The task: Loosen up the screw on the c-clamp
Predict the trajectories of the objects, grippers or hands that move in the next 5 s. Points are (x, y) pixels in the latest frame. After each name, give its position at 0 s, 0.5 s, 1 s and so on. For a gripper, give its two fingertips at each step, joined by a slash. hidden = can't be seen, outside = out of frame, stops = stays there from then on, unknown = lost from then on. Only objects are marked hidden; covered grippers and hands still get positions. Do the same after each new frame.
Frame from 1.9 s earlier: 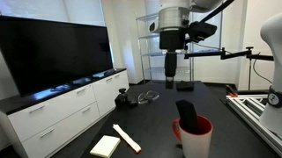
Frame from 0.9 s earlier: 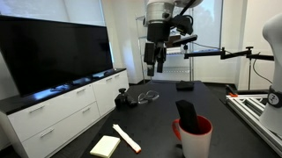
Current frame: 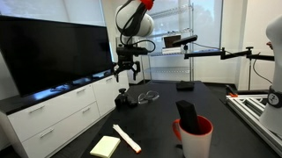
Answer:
gripper: (134, 80)/(118, 82) (134, 78)/(120, 80) (135, 81)/(121, 82) (132, 82)/(119, 85) (129, 87)/(117, 90) (129, 88)/(117, 92) (130, 90)/(119, 94) (130, 87)/(119, 92) (127, 89)/(117, 94) (125, 89)/(117, 94) (125, 88)/(117, 92)

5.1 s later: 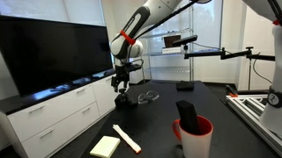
gripper: (125, 88)/(117, 92) (125, 87)/(117, 92) (125, 88)/(118, 92) (125, 89)/(118, 93) (124, 90)/(120, 93) (124, 90)/(120, 93) (123, 91)/(122, 93) (122, 90)/(124, 93) (122, 89)/(125, 91) (122, 79)/(122, 82) (127, 87)/(122, 91)

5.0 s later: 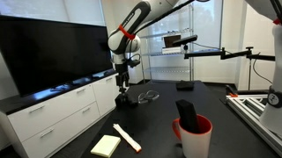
gripper: (127, 87)/(122, 91) (127, 85)/(119, 90) (127, 87)/(118, 92) (126, 90)/(122, 92) (126, 90)/(122, 92) (126, 89)/(124, 91) (126, 88)/(126, 90) (125, 78)/(125, 80) (122, 75)/(122, 78) (123, 78)/(118, 82) (125, 83)/(118, 87)

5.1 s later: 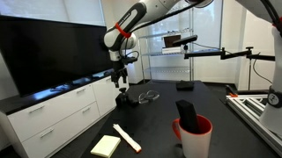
gripper: (125, 83)/(118, 87) (125, 86)/(118, 91) (125, 87)/(119, 92) (125, 90)/(121, 93) (125, 90)/(121, 92) (124, 89)/(122, 92) (123, 89)/(124, 92) (123, 90)/(124, 91) (122, 90)/(125, 91) (120, 87)/(124, 88) (114, 69)/(115, 71)

